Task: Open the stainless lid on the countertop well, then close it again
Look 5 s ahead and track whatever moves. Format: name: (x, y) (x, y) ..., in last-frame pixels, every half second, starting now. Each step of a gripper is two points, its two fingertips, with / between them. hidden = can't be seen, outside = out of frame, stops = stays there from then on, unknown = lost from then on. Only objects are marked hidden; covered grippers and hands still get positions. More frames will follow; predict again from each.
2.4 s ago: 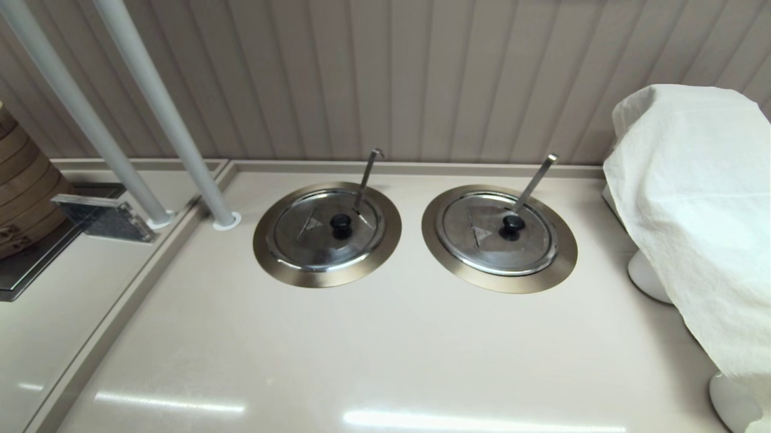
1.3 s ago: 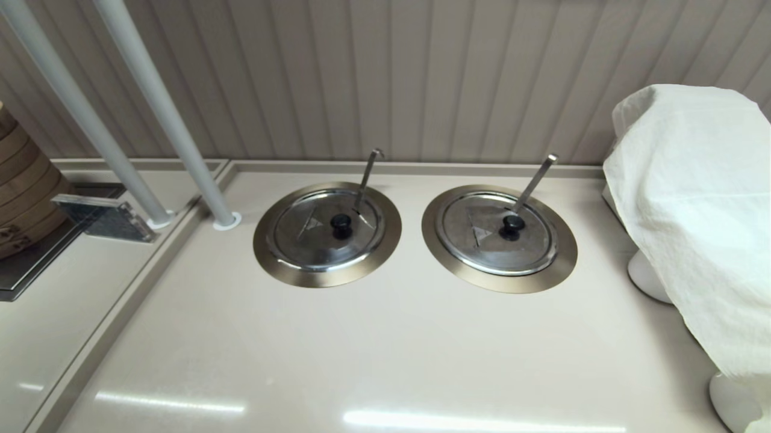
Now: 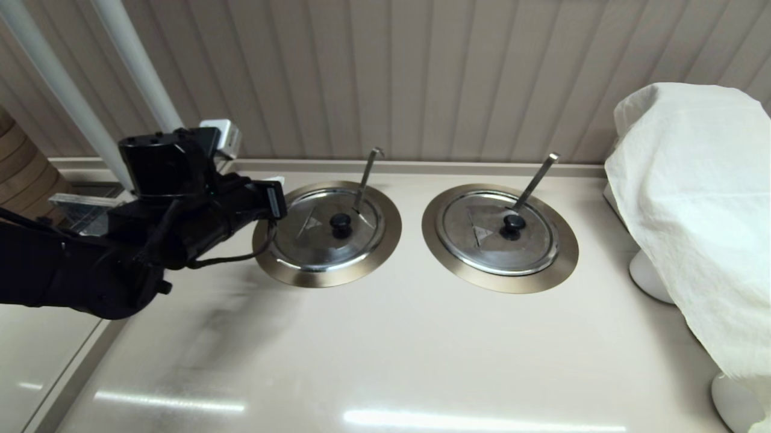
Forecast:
robot's left gripper: (281, 180)/(283, 180) (312, 191)/(314, 190) (332, 212)/(337, 211) (323, 214)/(355, 213) (317, 218)/(359, 217) (313, 220)/(358, 217) (309, 222)/(356, 221) (308, 225)/(354, 224) (303, 218)/(351, 216) (299, 214)/(348, 212) (284, 203)/(334, 198)

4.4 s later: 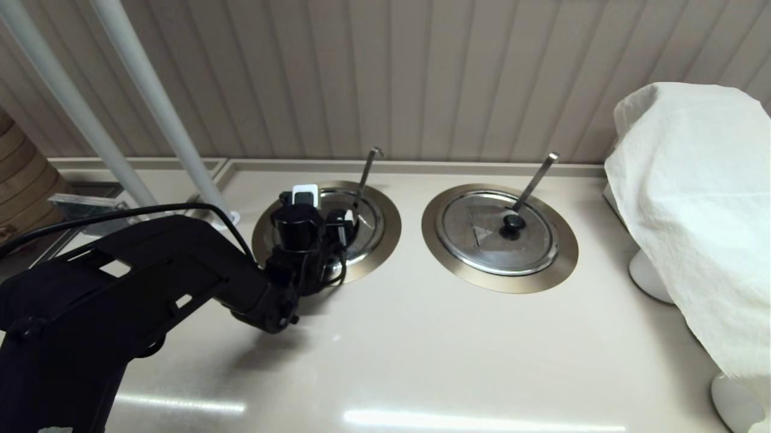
robot's left gripper: (300, 216)/(349, 213) (288, 206)/(337, 202) (267, 193)/(318, 186) (247, 189)/(299, 181) (268, 194)/(319, 188) (295, 214)/(345, 216) (300, 221)/(349, 224) (310, 223)/(359, 227) (303, 222)/(351, 226) (300, 220)/(348, 223) (295, 212)/(344, 214)

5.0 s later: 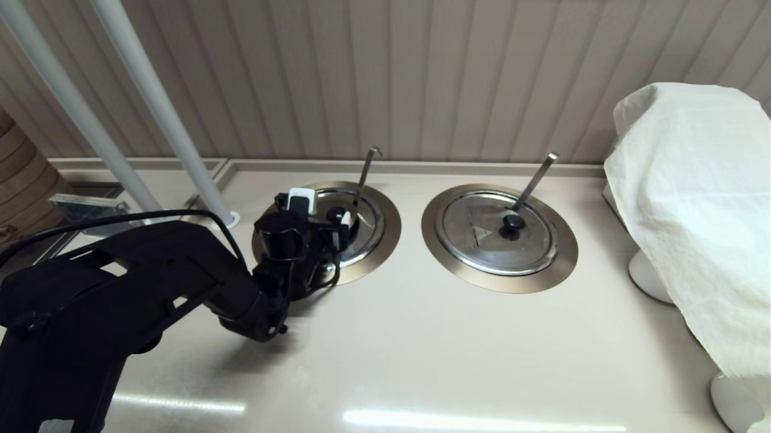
hinged stainless lid with black knob: (328, 220) (321, 216) (316, 214) (312, 213) (304, 213) (298, 213) (281, 218) stops
robot's left gripper: (295, 212)/(344, 214) (283, 206)/(333, 208) (272, 203)/(322, 204) (260, 201)/(312, 202) (250, 201)/(301, 201) (240, 198)/(292, 199) (190, 199)/(249, 199) (179, 165)/(244, 163) (287, 172)/(340, 177) (320, 192)/(367, 198) (325, 191)/(369, 192)

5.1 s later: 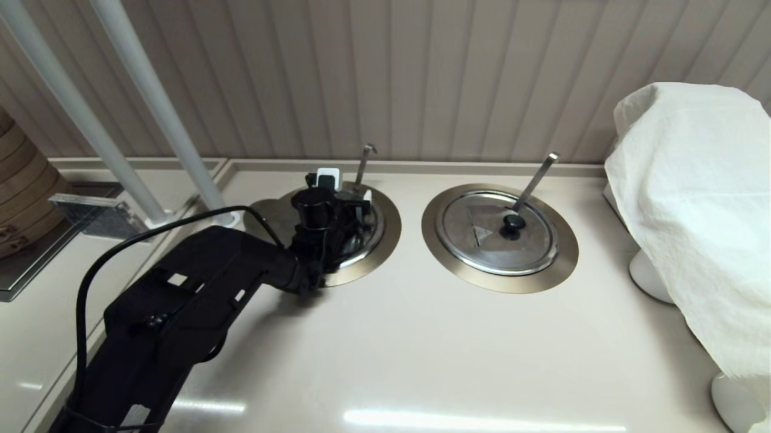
steel ladle with hooked handle: (354, 196) (356, 197) (346, 194) (338, 183) (331, 171) (324, 161) (320, 172) (324, 176) (324, 176) (316, 170) (331, 177)
robot's left gripper: (325, 192)/(369, 193) (331, 198)/(367, 199) (347, 196)/(349, 196) (343, 188)/(345, 188) (330, 171)/(332, 171) (329, 158)/(332, 158) (330, 184)/(332, 185) (329, 166)/(332, 166) (335, 185)/(337, 186) (321, 167)/(323, 167) (346, 171)/(348, 171)

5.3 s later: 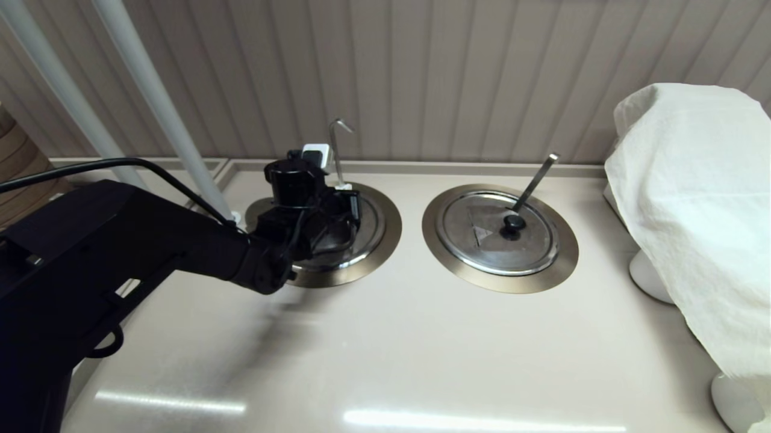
steel ladle with hooked handle: (341, 184) (334, 183) (328, 183) (333, 189) (334, 190) (334, 190) (335, 189) (342, 189) (357, 193) stops
robot's left gripper: (349, 186)/(351, 186) (324, 187)/(326, 187) (331, 181)/(334, 181) (337, 188)/(339, 188) (338, 189)/(340, 189) (338, 190)/(340, 190) (337, 188)/(339, 188) (343, 187)/(345, 187) (334, 186)/(362, 188) (335, 193)/(377, 198) (309, 193)/(360, 199)

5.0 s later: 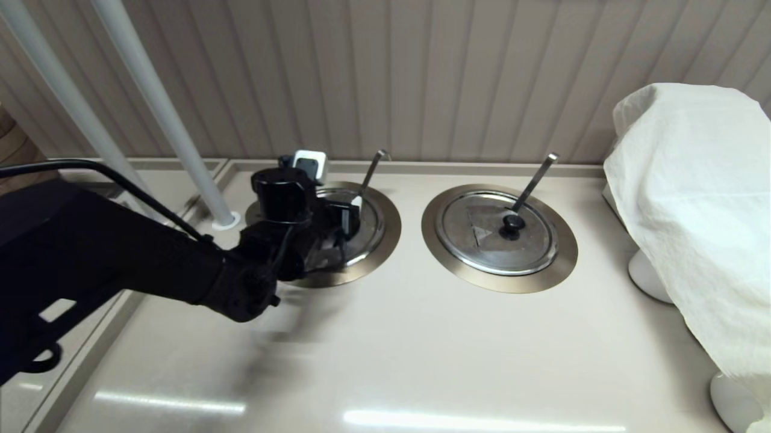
hinged stainless lid with black knob: (276, 221) (276, 221) (276, 221) (276, 221) (277, 220) (288, 216) (314, 221) (331, 226) stops
robot's left gripper: (309, 193)/(360, 199) (209, 219)/(263, 193) (224, 239)/(268, 209) (243, 231)/(283, 203) (246, 224)/(286, 196) (256, 207)/(297, 178) (299, 204)/(342, 176) (318, 210)/(363, 187) (300, 221)/(353, 213) (273, 215)/(335, 221) (247, 235)/(282, 240)

